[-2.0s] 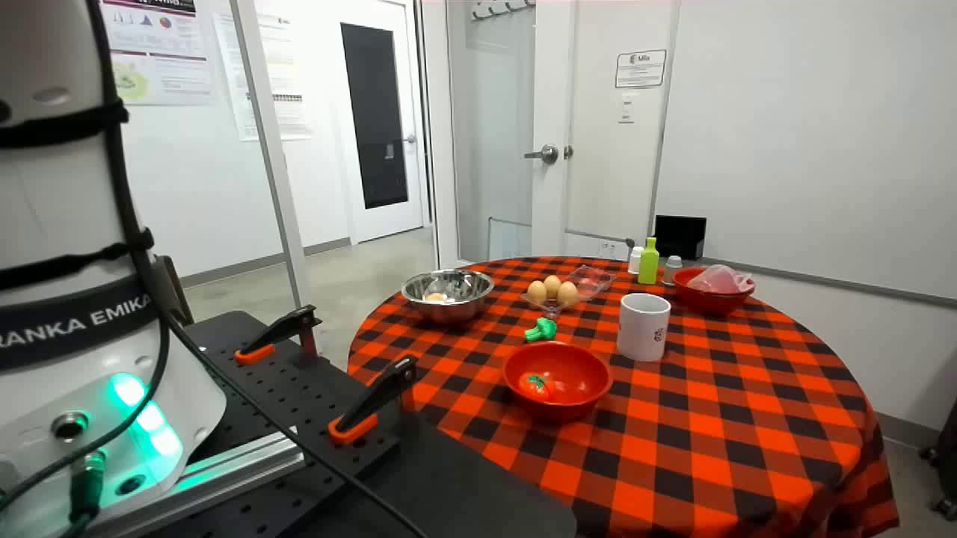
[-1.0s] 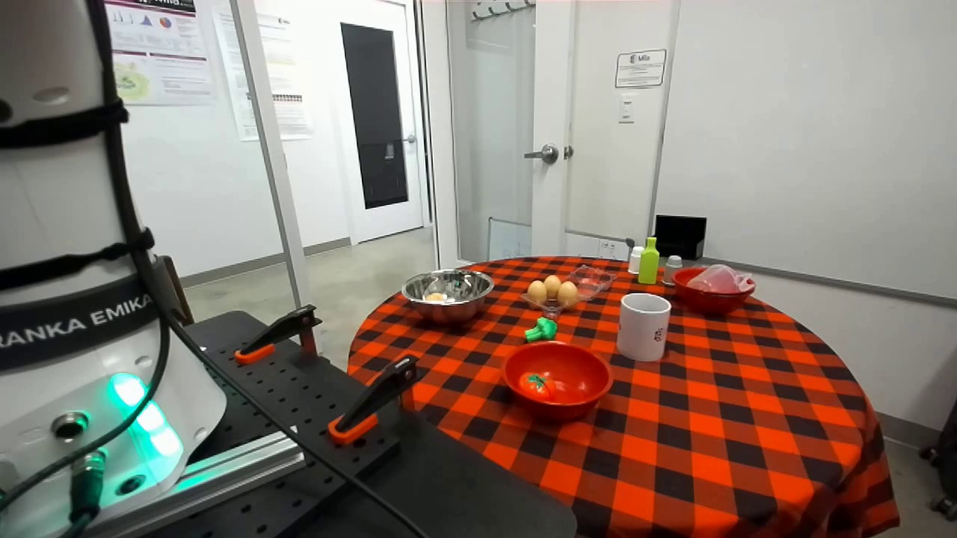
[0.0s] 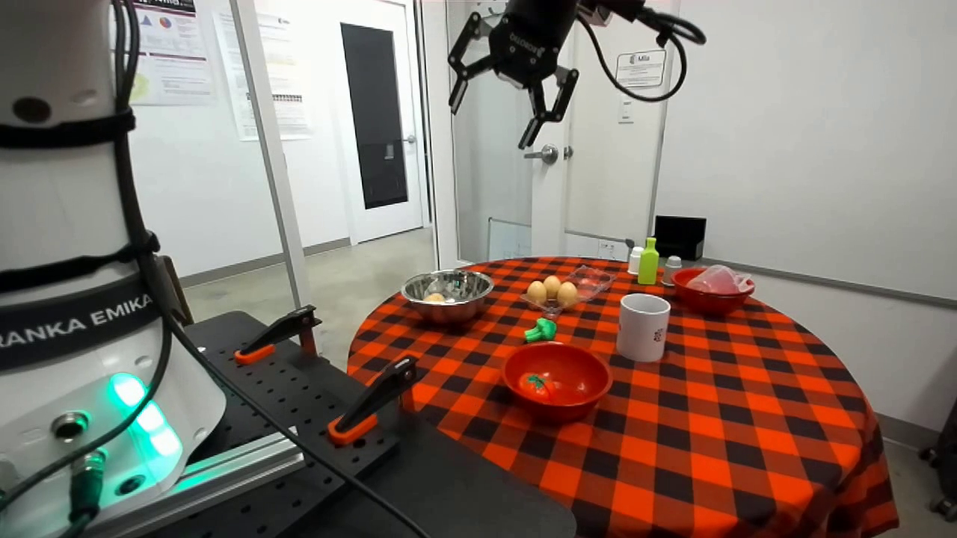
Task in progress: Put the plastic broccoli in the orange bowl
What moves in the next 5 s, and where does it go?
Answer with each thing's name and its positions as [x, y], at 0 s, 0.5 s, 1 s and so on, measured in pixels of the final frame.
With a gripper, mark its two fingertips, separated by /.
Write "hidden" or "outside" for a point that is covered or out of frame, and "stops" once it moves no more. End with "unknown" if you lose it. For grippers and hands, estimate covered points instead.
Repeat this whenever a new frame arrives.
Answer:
gripper: [522, 151]/[459, 120] [527, 208]/[474, 177] [532, 249]/[487, 223] [553, 266]/[508, 251] [566, 290]/[519, 282] [566, 302]/[520, 299] [558, 310]/[512, 307] [548, 317]/[504, 314] [553, 320]/[511, 322] [568, 322]/[527, 327] [573, 325]/[532, 331]

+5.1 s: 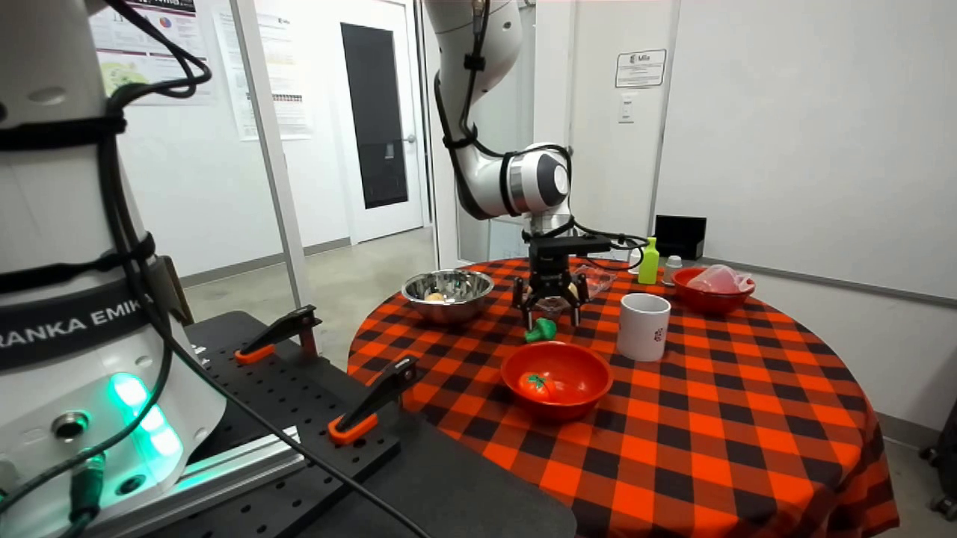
green plastic broccoli: [541, 330] [555, 330] [562, 330] [590, 298] [591, 281] [581, 288] [559, 321] [558, 342] [555, 354] [556, 364] [558, 374]
gripper: [573, 326]/[532, 331] [569, 330]/[546, 333] [572, 330]/[554, 332] [603, 301]/[584, 301] [608, 269]/[587, 262] [595, 299]/[574, 288] [573, 332]/[554, 320] [574, 351]/[554, 339] [571, 364]/[550, 351] [582, 374]/[537, 346] [589, 373]/[540, 342]

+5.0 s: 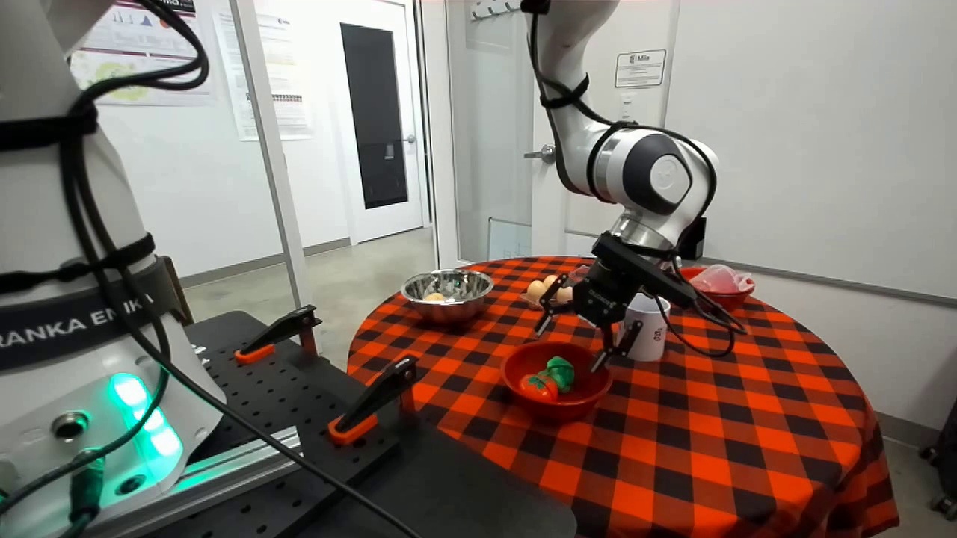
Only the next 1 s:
gripper: [589, 373]/[540, 342] [618, 336]/[566, 310] [660, 302]/[603, 292]

